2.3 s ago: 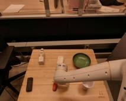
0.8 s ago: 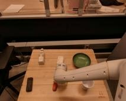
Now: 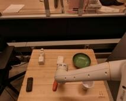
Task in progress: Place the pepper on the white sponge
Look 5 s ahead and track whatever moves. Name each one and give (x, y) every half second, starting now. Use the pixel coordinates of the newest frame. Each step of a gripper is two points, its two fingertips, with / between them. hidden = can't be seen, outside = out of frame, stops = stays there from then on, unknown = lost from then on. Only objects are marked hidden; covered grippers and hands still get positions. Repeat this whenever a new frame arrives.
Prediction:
red pepper: (55, 85) (55, 85) (55, 85) (55, 85) (55, 85) (55, 85) (56, 85) (57, 85) (58, 87) (60, 88) (62, 85)
robot's right gripper: (62, 84)/(57, 83) (62, 82)/(59, 82) (65, 84)/(57, 82) (66, 83)/(57, 81) (67, 85)/(55, 82) (67, 85)/(53, 82) (66, 86)/(53, 84) (65, 86)/(55, 84) (63, 86)/(57, 85) (61, 84)/(60, 84) (63, 83)/(62, 83)

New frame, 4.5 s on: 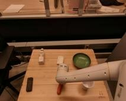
red pepper: (60, 88) (62, 85) (64, 83) (64, 81) (64, 79) (64, 77) (64, 76) (64, 75) (64, 75) stops
robot's right gripper: (61, 84)/(60, 84) (63, 83)/(62, 83) (64, 80)/(63, 80) (65, 79)/(64, 79) (66, 78)/(65, 78) (66, 76)/(64, 75) (65, 74)/(64, 74) (64, 72)/(62, 71) (62, 72)/(59, 71) stops

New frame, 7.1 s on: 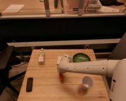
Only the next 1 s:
red pepper: (61, 77) (61, 70) (62, 63)
robot's right gripper: (61, 73)/(58, 73) (61, 70)/(60, 70) (61, 61)/(61, 61)

